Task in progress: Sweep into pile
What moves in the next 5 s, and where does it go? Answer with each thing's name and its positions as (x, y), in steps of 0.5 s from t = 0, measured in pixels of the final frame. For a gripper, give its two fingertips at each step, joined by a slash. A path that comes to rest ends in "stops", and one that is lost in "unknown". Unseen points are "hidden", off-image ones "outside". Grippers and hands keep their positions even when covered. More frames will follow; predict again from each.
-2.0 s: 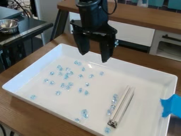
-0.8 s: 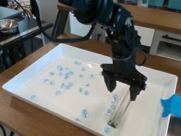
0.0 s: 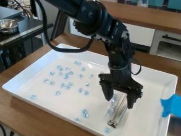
silver aluminium bar: (122, 106) (120, 106) (106, 102) (83, 97) (61, 91) (61, 85) (75, 79) (91, 75) (102, 78) (100, 78) (88, 73)
blue crystal beads: (77, 89) (77, 89) (75, 88) (72, 87) (69, 86) (67, 86) stops
black robot gripper: (109, 101)/(130, 109) (110, 103)/(126, 110) (101, 101)/(111, 106) (79, 95)/(89, 99) (58, 89)/(68, 93) (58, 83)/(67, 86) (72, 77)/(81, 81) (86, 74)/(97, 77) (97, 78)/(108, 80) (95, 80)/(105, 81) (83, 76)/(93, 76)

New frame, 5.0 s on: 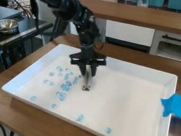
silver aluminium bar: (88, 73) (78, 71) (62, 70) (54, 69) (65, 62) (101, 76) (126, 100) (127, 114) (113, 117) (94, 111) (78, 105)
blue crystal beads: (66, 85) (63, 85) (58, 85) (53, 86) (50, 87) (50, 87) (50, 87) (50, 87) (50, 87) (49, 88) (48, 87)
black robot gripper: (83, 76)/(93, 76) (73, 73)/(83, 73) (57, 73)/(67, 72) (49, 72)/(60, 71) (60, 65)/(71, 64) (96, 77)/(108, 78) (120, 100)/(133, 102) (120, 113)/(134, 116) (107, 116)/(120, 119) (88, 110)/(100, 114) (72, 103)/(83, 108)

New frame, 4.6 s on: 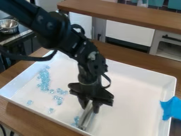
silver aluminium bar: (90, 110) (75, 103) (59, 96) (42, 87) (37, 86) (56, 75) (60, 89) (55, 96) (48, 92) (42, 88) (41, 87)
blue crystal beads: (49, 88) (47, 87) (44, 86) (37, 85) (36, 85) (36, 85) (36, 85) (36, 83) (36, 84) (35, 85) (34, 85)
black robot gripper: (84, 109)/(96, 113) (69, 102)/(80, 106) (54, 94)/(64, 99) (37, 85)/(47, 89) (32, 83)/(42, 88) (50, 72)/(61, 76) (55, 85)/(65, 90) (50, 92)/(60, 97) (44, 88)/(54, 93) (38, 84)/(48, 89) (37, 82)/(47, 87)

